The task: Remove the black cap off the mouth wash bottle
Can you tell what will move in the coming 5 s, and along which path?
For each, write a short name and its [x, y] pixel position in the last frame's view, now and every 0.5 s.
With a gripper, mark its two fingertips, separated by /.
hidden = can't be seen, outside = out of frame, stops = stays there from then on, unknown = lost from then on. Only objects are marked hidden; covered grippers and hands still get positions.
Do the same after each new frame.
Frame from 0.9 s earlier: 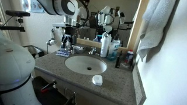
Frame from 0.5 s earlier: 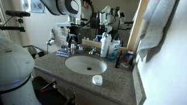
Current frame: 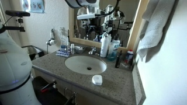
black mouthwash cap: [117, 37] [117, 37] [117, 37] [117, 37] [117, 37] [117, 37] [116, 36] [116, 33] [118, 30] [119, 27] [120, 34]
gripper: [99, 40]/[90, 40] [109, 31]/[100, 30] [115, 31]/[106, 30] [119, 34]/[110, 32] [120, 36]/[112, 34] [120, 38]/[113, 36] [117, 38]/[114, 37] [118, 35]/[114, 34] [119, 32]/[115, 31] [121, 26]/[117, 26] [122, 35]/[118, 34]

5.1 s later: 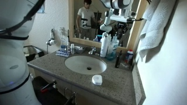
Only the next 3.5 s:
black mouthwash cap: [120, 35] [115, 51] [111, 58] [109, 60] [109, 61] [110, 62] [110, 63] [110, 64]
slim black nozzle bottle: [118, 60] [118, 60] [120, 64] [119, 70] stops
gripper: [122, 37]/[118, 36] [117, 52]/[114, 51] [113, 59]/[109, 57] [111, 60]/[108, 58] [112, 63]/[108, 60] [115, 62]/[108, 58] [111, 49]/[103, 46] [110, 35]/[102, 33]

